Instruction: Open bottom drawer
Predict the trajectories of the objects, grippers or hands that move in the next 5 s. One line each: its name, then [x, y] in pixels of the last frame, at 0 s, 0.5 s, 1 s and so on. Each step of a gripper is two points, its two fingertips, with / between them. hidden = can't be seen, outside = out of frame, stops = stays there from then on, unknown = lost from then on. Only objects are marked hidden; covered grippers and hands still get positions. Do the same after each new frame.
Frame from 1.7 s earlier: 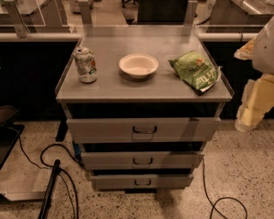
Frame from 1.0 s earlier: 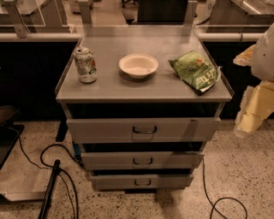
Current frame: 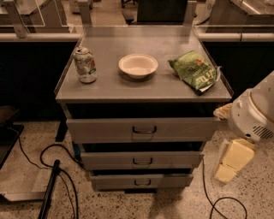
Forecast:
robot gripper with yellow fingers: [217, 182]/[214, 113] [203, 198]/[204, 130] [193, 205]/[198, 140] [186, 209]/[193, 148] [179, 213]/[188, 155] [173, 214]/[184, 160] [167, 215]/[179, 166] [161, 217]/[176, 174] [157, 217]/[174, 179] [155, 217]/[172, 183] [153, 217]/[170, 187]

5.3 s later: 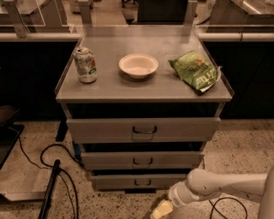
robot gripper with yellow fingers: [152, 217]/[169, 189] [150, 217]/[167, 189] [147, 215]/[164, 186] [144, 210]/[162, 182] [140, 204]/[159, 178] [141, 202]/[159, 176] [139, 199]/[157, 173] [137, 197]/[153, 172] [136, 196]/[152, 172] [136, 198]/[151, 173] [135, 199]/[151, 174]

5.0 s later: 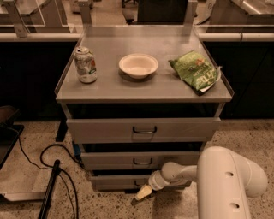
grey drawer with black handle: [142, 182] [142, 187] [142, 192] [143, 194] stops
robot gripper with yellow fingers: [135, 199]/[151, 174] [139, 207]/[153, 182] [142, 213]/[154, 192] [143, 216]/[156, 197] [145, 217]/[159, 197] [153, 217]/[165, 201] [157, 217]/[169, 205] [156, 217]/[169, 203] [155, 217]/[171, 197] [154, 217]/[169, 199] [153, 217]/[167, 201]

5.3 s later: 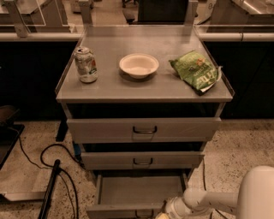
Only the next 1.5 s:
grey drawer with black handle: [143, 197] [143, 200] [143, 203] [143, 204]
robot gripper with yellow fingers: [152, 217]/[165, 203] [156, 217]/[168, 209] [159, 217]/[170, 215] [161, 217]/[172, 217]

